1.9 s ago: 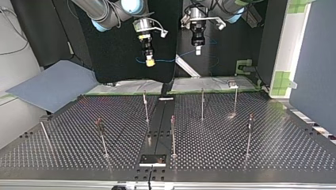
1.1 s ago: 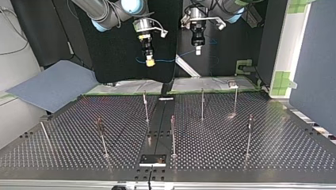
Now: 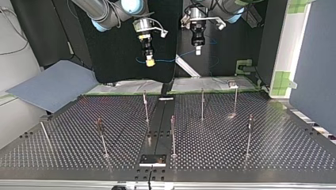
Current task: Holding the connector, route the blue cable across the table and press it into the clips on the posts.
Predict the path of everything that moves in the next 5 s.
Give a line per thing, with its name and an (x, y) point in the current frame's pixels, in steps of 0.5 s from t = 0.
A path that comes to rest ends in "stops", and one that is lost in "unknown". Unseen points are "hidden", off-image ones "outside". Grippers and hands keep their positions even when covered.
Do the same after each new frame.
blue cable: (187, 54) (189, 50) (190, 50) (191, 49) (195, 52) (201, 60) (208, 70) (214, 79) (219, 85) (224, 91) (230, 98)
yellow connector: (151, 62) (153, 56) (153, 55) (153, 55) (156, 61) (161, 71) (165, 81) (170, 88) (179, 94) (187, 98) (191, 104)
robot's left gripper: (198, 54) (198, 54) (199, 53) (205, 49) (206, 51) (215, 60) (232, 67) (245, 78) (248, 86) (254, 90) (260, 102)
robot's right gripper: (151, 63) (154, 56) (154, 55) (154, 55) (156, 59) (163, 71) (167, 82) (172, 89) (179, 94) (189, 96) (191, 102)

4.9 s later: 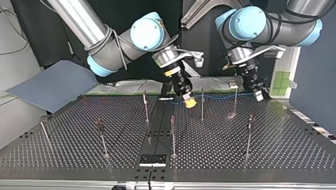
blue cable: (229, 97) (233, 104) (235, 109) (237, 114) (239, 116) (239, 120) (239, 124) (239, 123) (238, 121) stops
yellow connector: (191, 103) (195, 109) (198, 116) (201, 120) (201, 123) (200, 126) (198, 126) (197, 126) (196, 126) stops
robot's left gripper: (260, 100) (264, 109) (265, 115) (270, 118) (278, 128) (275, 131) (277, 137) (270, 132) (269, 123) (261, 109) (261, 106)
robot's right gripper: (191, 101) (194, 107) (197, 115) (201, 117) (202, 121) (199, 122) (198, 123) (197, 122) (195, 123) stops

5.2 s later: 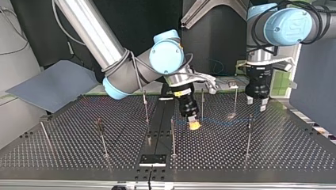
blue cable: (238, 120) (238, 121) (237, 122) (237, 124) (237, 124) (237, 122) (237, 115) (237, 104) (237, 92) (238, 88) (238, 86)
yellow connector: (195, 125) (193, 127) (192, 128) (193, 128) (194, 128) (194, 127) (193, 123) (191, 113) (190, 103) (188, 96) (186, 92)
robot's left gripper: (258, 107) (252, 108) (243, 121) (236, 130) (234, 131) (236, 131) (234, 120) (230, 107) (224, 97) (218, 91) (217, 90)
robot's right gripper: (194, 122) (193, 124) (192, 125) (192, 125) (193, 124) (193, 123) (194, 120) (194, 112) (189, 99) (187, 93) (185, 88)

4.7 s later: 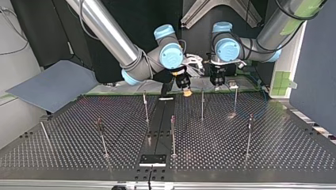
blue cable: (238, 86) (237, 86) (237, 87) (236, 89) (235, 91) (235, 93) stops
yellow connector: (187, 93) (184, 91) (182, 93) (179, 96) (176, 100) (173, 104) stops
robot's left gripper: (217, 90) (217, 90) (215, 88) (217, 93) (215, 100) stops
robot's right gripper: (187, 90) (184, 87) (182, 89) (180, 91) (177, 93) (174, 100) stops

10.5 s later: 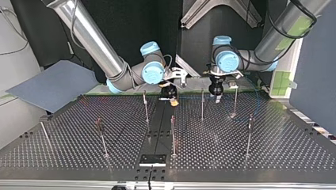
robot's left gripper: (215, 99) (215, 99) (215, 99) (215, 99) (215, 99) (215, 99) (215, 99) (217, 101) (219, 102) (223, 105) (225, 106)

